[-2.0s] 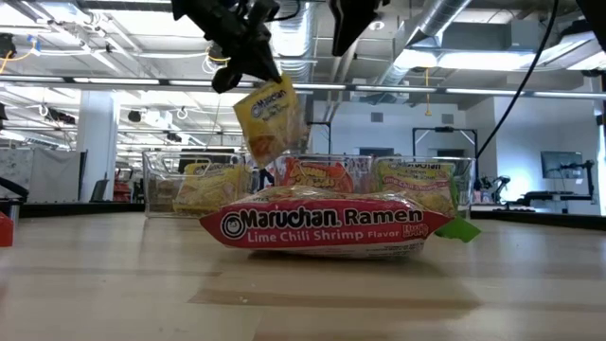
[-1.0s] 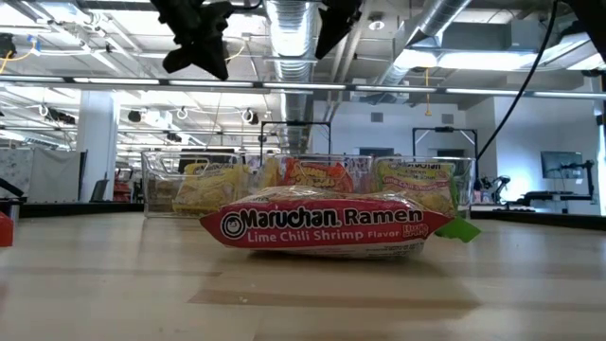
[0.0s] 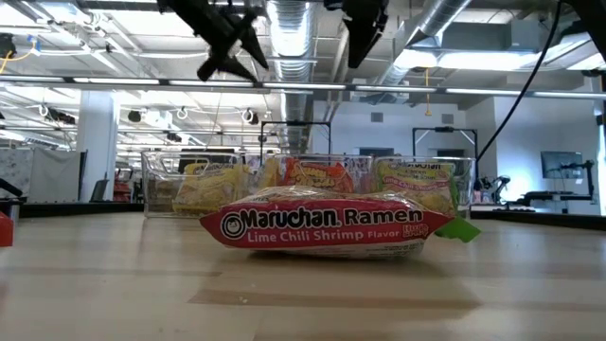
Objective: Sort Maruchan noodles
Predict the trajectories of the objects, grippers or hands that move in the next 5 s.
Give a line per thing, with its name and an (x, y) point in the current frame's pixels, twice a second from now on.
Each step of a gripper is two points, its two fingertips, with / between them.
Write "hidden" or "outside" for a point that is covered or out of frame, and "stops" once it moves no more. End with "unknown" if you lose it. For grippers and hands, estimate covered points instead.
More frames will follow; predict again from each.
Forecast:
yellow Maruchan ramen packet: (268, 186) (268, 186) (268, 186) (268, 186) (268, 186) (268, 187) (265, 187) (265, 178) (261, 142) (238, 99) (211, 98)
robot's left gripper: (257, 77)/(266, 67) (271, 126)/(281, 119) (268, 150)/(279, 145) (268, 162)/(279, 158) (265, 168)/(277, 164) (266, 177)/(277, 173) (268, 177)/(272, 176) (274, 168)/(275, 168) (271, 132)/(271, 132) (243, 82)/(243, 82) (224, 76)/(224, 76)
robot's right gripper: (348, 69)/(352, 69) (360, 70)/(364, 72) stops

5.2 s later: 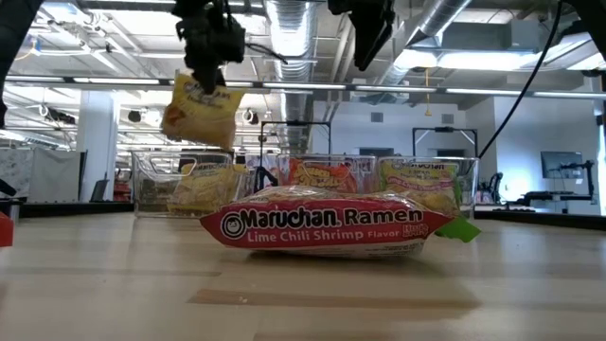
yellow Maruchan ramen packet: (202, 112) (187, 151) (203, 159) (206, 163) (205, 173) (203, 184) stops
robot's left gripper: (212, 94)/(212, 94) (197, 133)/(197, 133) (213, 142)/(213, 142) (212, 136)/(212, 136) (210, 159)/(210, 159) (214, 166)/(212, 165) (213, 160)/(210, 159) (215, 133)/(217, 130) (220, 90)/(223, 81) (216, 32)/(217, 20) outside
robot's right gripper: (356, 67)/(361, 72) (352, 66)/(357, 71) (352, 66)/(357, 71) (352, 66)/(357, 71) (352, 66)/(357, 71) (351, 65)/(356, 71) (352, 65)/(356, 71) (365, 67)/(369, 73) (402, 69)/(399, 82) (467, 76)/(463, 93) (474, 14)/(462, 59)

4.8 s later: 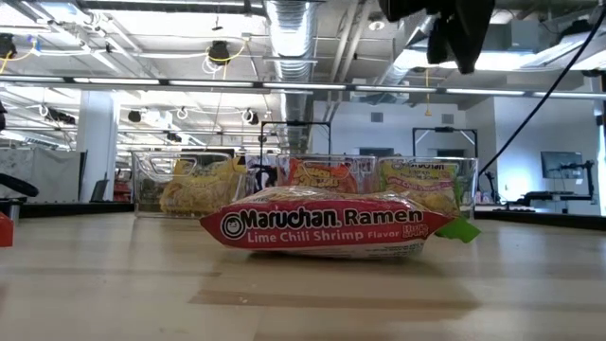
lime chili shrimp ramen packet: (333, 223) (333, 223) (333, 223) (329, 223) (332, 216) (354, 201) (377, 185) (379, 143) (375, 94) (388, 98) (410, 137)
robot's right gripper: (477, 41)/(469, 75) outside/(433, 23) (385, 57)/(375, 95) (337, 163)/(339, 179) (354, 214)/(354, 226) (360, 217)/(360, 218) (376, 163)/(376, 163) (378, 101)/(378, 102) (368, 66)/(368, 66) (399, 70)/(399, 70) (413, 114)/(413, 114)

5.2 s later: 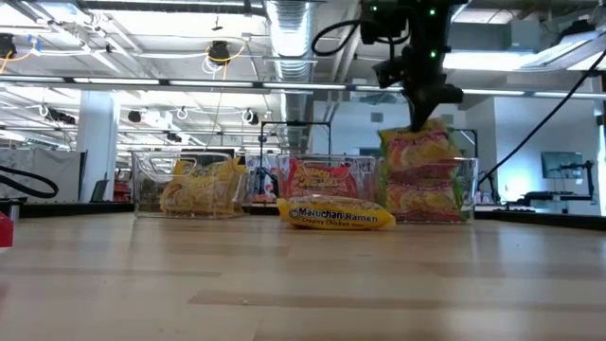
lime chili shrimp ramen packet: (419, 152) (421, 158) (423, 167) (427, 181) (426, 186) stops
robot's right gripper: (415, 130)/(415, 130) (407, 138)/(407, 138) (418, 148)/(418, 148) (421, 158)/(421, 158) (419, 161)/(420, 163) (406, 129)/(411, 134) (399, 115)/(404, 122) (399, 110)/(402, 118) (399, 104)/(400, 113) (403, 90)/(409, 104) (424, 60)/(434, 82)

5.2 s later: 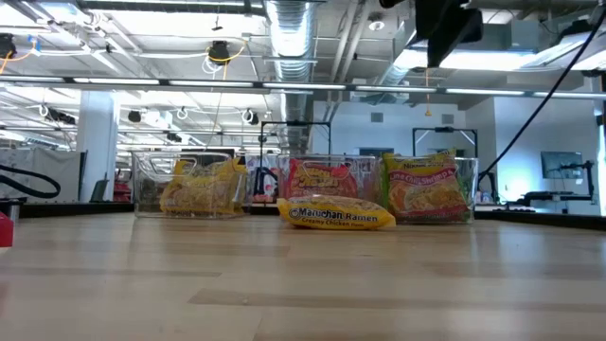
red-orange Saucy Noods packet: (3, 229) (3, 229) (3, 229) (3, 230) (3, 231) (4, 234) (13, 235) (61, 207) (131, 153) (176, 125) (254, 103)
robot's left gripper: outside outside outside outside outside outside outside (39, 157)/(39, 157) (147, 123)/(147, 123) (181, 101)/(181, 101) (236, 83)/(236, 83)
robot's right gripper: (423, 41)/(434, 69) (400, 1)/(413, 41) (400, 1)/(413, 41) (400, 1)/(412, 42) (401, 1)/(412, 41) (400, 1)/(412, 41) (399, 1)/(413, 41) (390, 12)/(407, 47) (373, 30)/(393, 59) (346, 34)/(360, 63) (326, 44)/(335, 72)

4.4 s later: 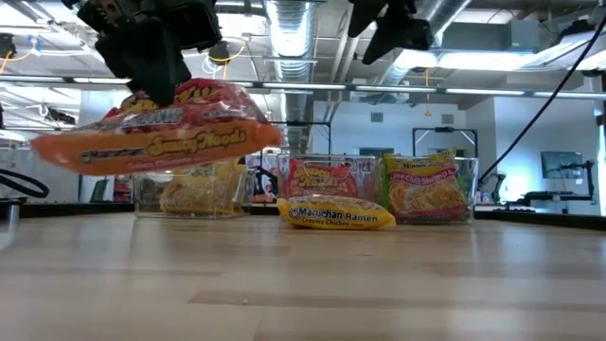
red-orange Saucy Noods packet: (161, 130) (238, 108) (256, 107) (246, 125) (207, 176) (192, 211) (192, 211) (193, 211) (209, 212) stops
yellow creamy chicken ramen packet: (335, 213) (335, 213) (335, 213) (335, 213) (335, 213) (335, 213) (335, 213) (335, 213) (335, 213) (345, 213) (348, 213)
robot's left gripper: (172, 103)/(172, 103) (229, 82)/(229, 82) (251, 80)/(251, 80) (248, 85)/(248, 85) (250, 87)/(250, 87) (201, 113)/(201, 113) (148, 126)/(148, 126) (164, 170)/(164, 170) (177, 207)/(177, 207) (172, 214)/(172, 214) (193, 204)/(193, 204)
robot's right gripper: (351, 35)/(367, 63) (330, 45)/(341, 72) (313, 48)/(320, 79) (282, 58)/(288, 92) (251, 99)/(256, 131) (228, 114)/(240, 143) (220, 156)/(240, 181) (226, 164)/(247, 187) (232, 169)/(253, 191) (241, 175)/(262, 197) (247, 195)/(270, 214)

